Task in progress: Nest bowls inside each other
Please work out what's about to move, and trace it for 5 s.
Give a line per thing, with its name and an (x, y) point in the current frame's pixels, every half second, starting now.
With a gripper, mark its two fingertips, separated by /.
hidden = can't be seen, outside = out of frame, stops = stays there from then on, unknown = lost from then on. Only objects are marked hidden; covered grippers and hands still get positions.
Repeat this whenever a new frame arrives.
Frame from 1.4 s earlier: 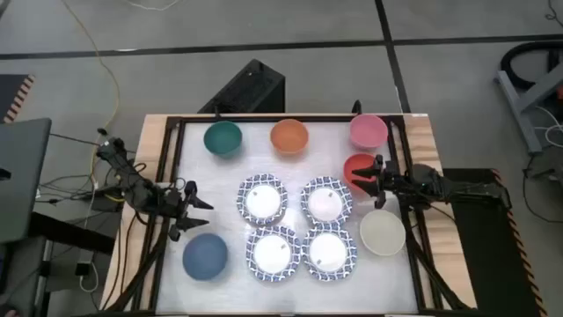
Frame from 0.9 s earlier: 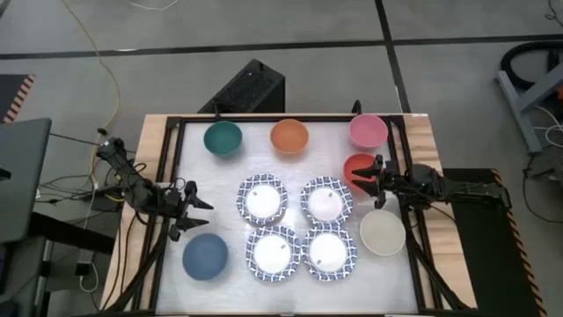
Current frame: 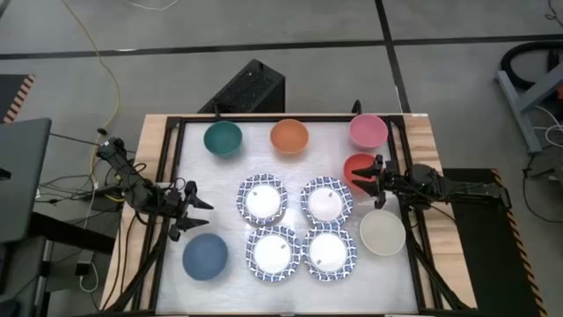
robot's left gripper: (212, 209)/(208, 222) (212, 209)/(208, 222) (212, 209)/(208, 222) (213, 200)/(211, 210) (213, 194)/(212, 203) (212, 191)/(212, 198) (208, 180)/(205, 184) (197, 162)/(192, 166) (198, 156)/(194, 164) (199, 149)/(196, 159) (205, 153)/(202, 161)
robot's right gripper: (350, 181)/(350, 172) (350, 181)/(350, 172) (350, 181)/(350, 172) (350, 181)/(350, 172) (350, 181)/(350, 172) (350, 181)/(350, 172) (350, 181)/(350, 172) (350, 180)/(351, 170) (349, 179)/(352, 168) (397, 138)/(394, 130) (417, 119)/(410, 116)

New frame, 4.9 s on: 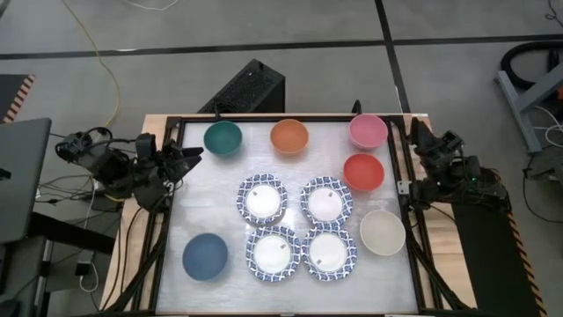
blue patterned paper plate: (329, 252) (329, 252) (329, 252) (329, 252) (329, 252) (329, 252) (329, 252) (333, 254) (333, 258) (325, 258) (310, 257)
robot's left gripper: (203, 149)/(200, 157) (208, 151)/(205, 160) (216, 172)/(213, 181) (199, 161)/(197, 172) (201, 159)/(200, 172) (204, 167)/(203, 181) (208, 173)/(208, 187) stops
robot's right gripper: (415, 121)/(409, 117) (388, 130)/(383, 126) (332, 179)/(331, 173) (304, 225)/(306, 214) (308, 235)/(307, 218) (310, 247)/(303, 233) (311, 245)/(304, 231) (318, 245)/(311, 232) (316, 240)/(315, 238) (317, 240)/(317, 240) (310, 241)/(310, 240)

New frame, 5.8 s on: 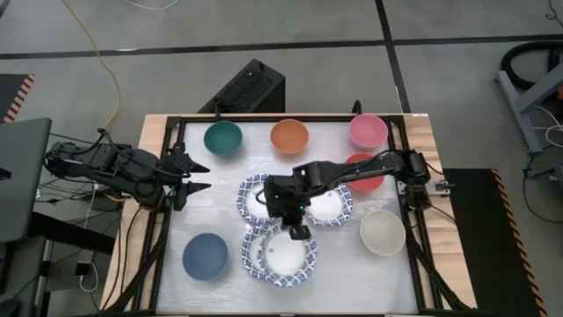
blue patterned paper plate: (287, 255) (269, 249) stops
robot's right gripper: (281, 229)/(281, 228) (265, 222)/(265, 221) (266, 228)/(266, 227) (267, 229)/(267, 228) (266, 228)/(266, 226) (266, 228)/(266, 224) (266, 226)/(264, 218) (275, 204)/(273, 195) (283, 169)/(286, 159) (309, 165)/(314, 156) (289, 169)/(295, 163)

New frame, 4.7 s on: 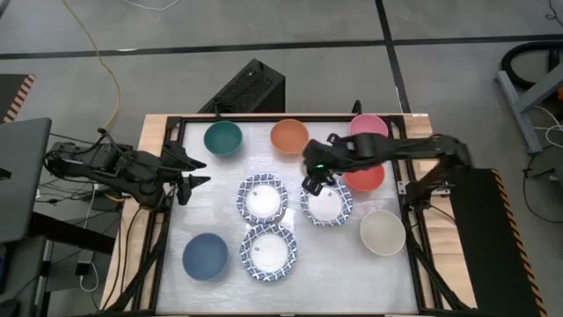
blue patterned paper plate: (262, 199) (262, 199) (262, 199) (264, 198) (265, 198) (264, 193) (258, 184) (261, 200) (266, 224) (270, 243) (270, 247)
robot's right gripper: (304, 169)/(310, 161) (280, 175)/(287, 167) (278, 184)/(288, 175) (278, 185)/(288, 176) (279, 187)/(288, 179) (283, 183)/(283, 183) (271, 167)/(271, 167) (273, 179)/(273, 179) (272, 204)/(273, 204) (270, 216)/(270, 216) (270, 223)/(270, 223)

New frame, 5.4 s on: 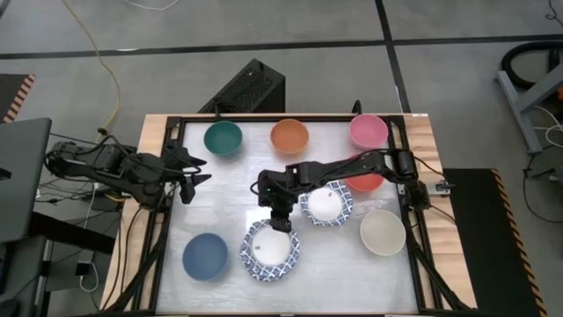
blue patterned paper plate: (326, 202) (326, 202) (326, 202) (326, 202) (326, 202) (326, 202) (326, 202) (326, 202) (326, 202) (313, 196) (296, 189)
robot's right gripper: (270, 225)/(270, 223) (267, 231)/(267, 222) (266, 232)/(264, 222) (266, 226)/(265, 214) (291, 199)/(291, 186) (308, 181)/(307, 169) (321, 177)/(321, 165) (318, 184)/(318, 173) (320, 185)/(320, 178) (322, 183)/(322, 183) (310, 173)/(310, 173)

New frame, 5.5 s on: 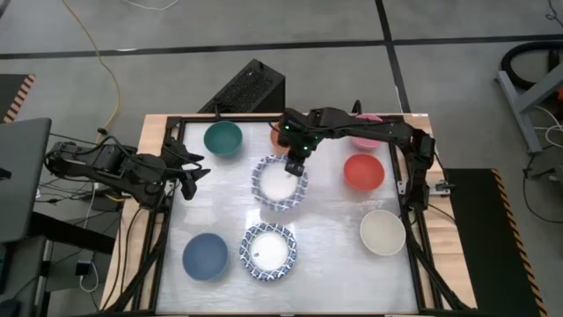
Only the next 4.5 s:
blue patterned paper plate: (280, 182) (271, 206) (261, 230) (265, 236) (267, 248) stops
robot's right gripper: (286, 163)/(286, 163) (273, 195)/(273, 195) (273, 209)/(273, 209) (276, 218)/(276, 218) (275, 228)/(275, 228) (275, 231)/(277, 227) (275, 229)/(279, 221) (293, 185)/(298, 177) (333, 148)/(340, 140) (351, 135)/(358, 128)

